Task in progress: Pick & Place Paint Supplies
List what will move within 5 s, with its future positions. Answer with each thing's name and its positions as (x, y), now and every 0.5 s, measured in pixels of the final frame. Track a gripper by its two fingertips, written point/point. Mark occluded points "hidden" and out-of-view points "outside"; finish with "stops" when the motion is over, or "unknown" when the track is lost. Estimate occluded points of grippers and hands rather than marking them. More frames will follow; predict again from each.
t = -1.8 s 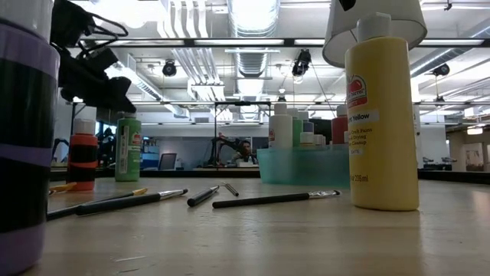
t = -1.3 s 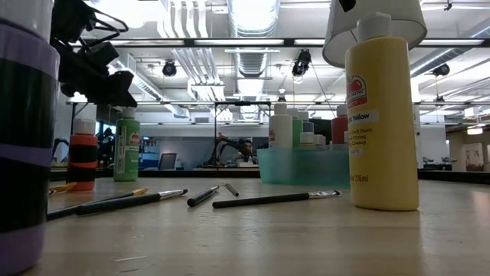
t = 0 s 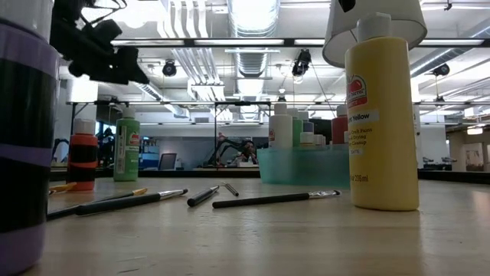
green paint bottle: (126, 146) (126, 146) (126, 146) (128, 146) (129, 146) (133, 142) (137, 146) stops
robot's left gripper: (128, 81)/(148, 80) (123, 109)/(143, 108) (122, 112)/(144, 110) (125, 113)/(143, 113) (129, 113)/(140, 113) (137, 108)/(144, 107) (155, 86)/(157, 86) (141, 85)/(147, 85) (136, 105)/(147, 104) (133, 110)/(145, 108) (134, 113)/(147, 112)

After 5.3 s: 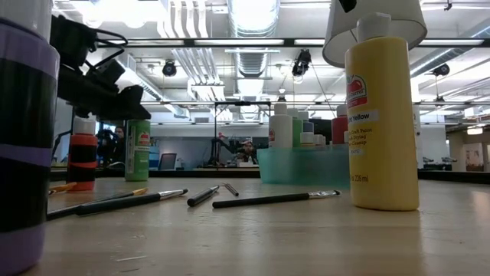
green paint bottle: (137, 146) (137, 146) (137, 146) (137, 146) (144, 140) (173, 103) (201, 69) (237, 74) (263, 104) (289, 133) (289, 133)
robot's left gripper: (137, 115)/(149, 114) (141, 114)/(147, 114) (141, 114)/(148, 114) (141, 115)/(148, 114) (146, 113)/(152, 112) (179, 73)/(181, 68) (209, 24)/(208, 16) (250, 29)/(249, 21) (282, 54)/(281, 47) (299, 80)/(298, 75) (300, 84)/(300, 78)
robot's right gripper: outside outside outside outside outside outside outside outside/(295, 0) (306, 4)/(306, 4) stops

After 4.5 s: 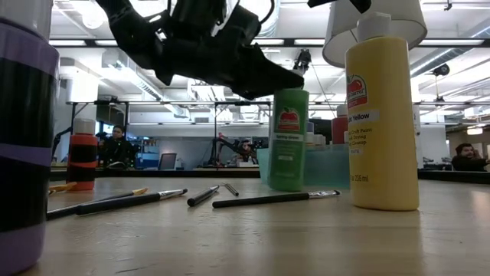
robot's left gripper: (299, 80)/(298, 75) (300, 84)/(300, 78) (299, 83)/(299, 77) (298, 75)/(297, 69) (281, 3)/outside outside (213, 9)/(216, 4) (190, 25)/(201, 29) (197, 4)/outside (157, 5)/outside (125, 13)/outside
robot's right gripper: (308, 7)/(308, 7) (308, 7)/(309, 7) (308, 7)/(309, 7) (309, 8)/(309, 8) (309, 8)/(309, 8) outside outside (304, 11)/(304, 16) (302, 14)/(304, 35) (291, 48)/(296, 70) (283, 76)/(291, 91)

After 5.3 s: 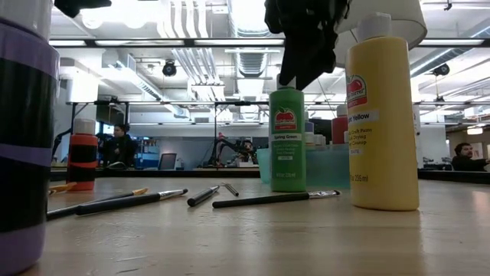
green paint bottle: (287, 133) (289, 135) (291, 134) (292, 133) (293, 133) (289, 133) (292, 133) (295, 132) (298, 132) hidden hidden
robot's right gripper: (283, 84)/(291, 95) (285, 90)/(289, 97) (286, 90)/(290, 95) (287, 89)/(290, 95) (290, 85)/(293, 91) (282, 80)/(290, 93) (282, 83)/(289, 94) (282, 88)/(287, 93) (289, 84)/(294, 90) (323, 40)/(327, 46) (356, 53)/(361, 56)

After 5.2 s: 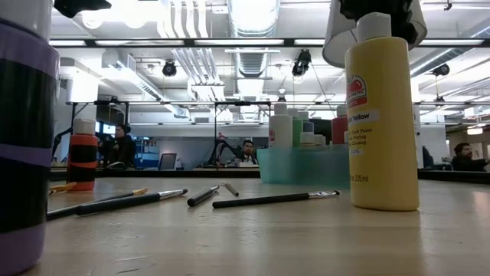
robot's left gripper: (123, 15)/outside (123, 15)/outside (123, 15)/outside (123, 15)/outside (123, 15)/outside (123, 15)/outside (123, 15)/outside (123, 15)/outside (123, 15)/outside (123, 15)/outside outside
robot's right gripper: (359, 68)/(364, 71) (365, 101)/(370, 103) (366, 101)/(372, 104) (361, 86)/(371, 92) (343, 20)/(352, 33) outside outside outside outside outside (428, 22)/(428, 22)

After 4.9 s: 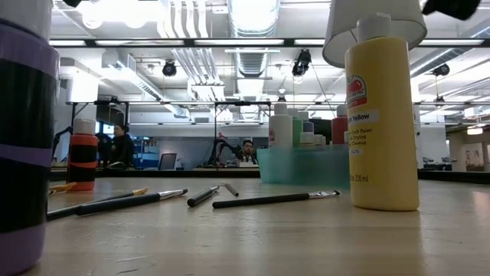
robot's left gripper: outside outside (130, 3)/outside (126, 40)/(110, 26) (119, 69)/(94, 59) (106, 98)/(75, 88) (107, 110)/(81, 97) (102, 122)/(79, 115) (98, 128)/(76, 121) (94, 127)/(81, 123) (95, 126)/(84, 122)
robot's right gripper: (423, 13)/(423, 13) (437, 52)/(437, 52) (440, 68)/(440, 68) stops

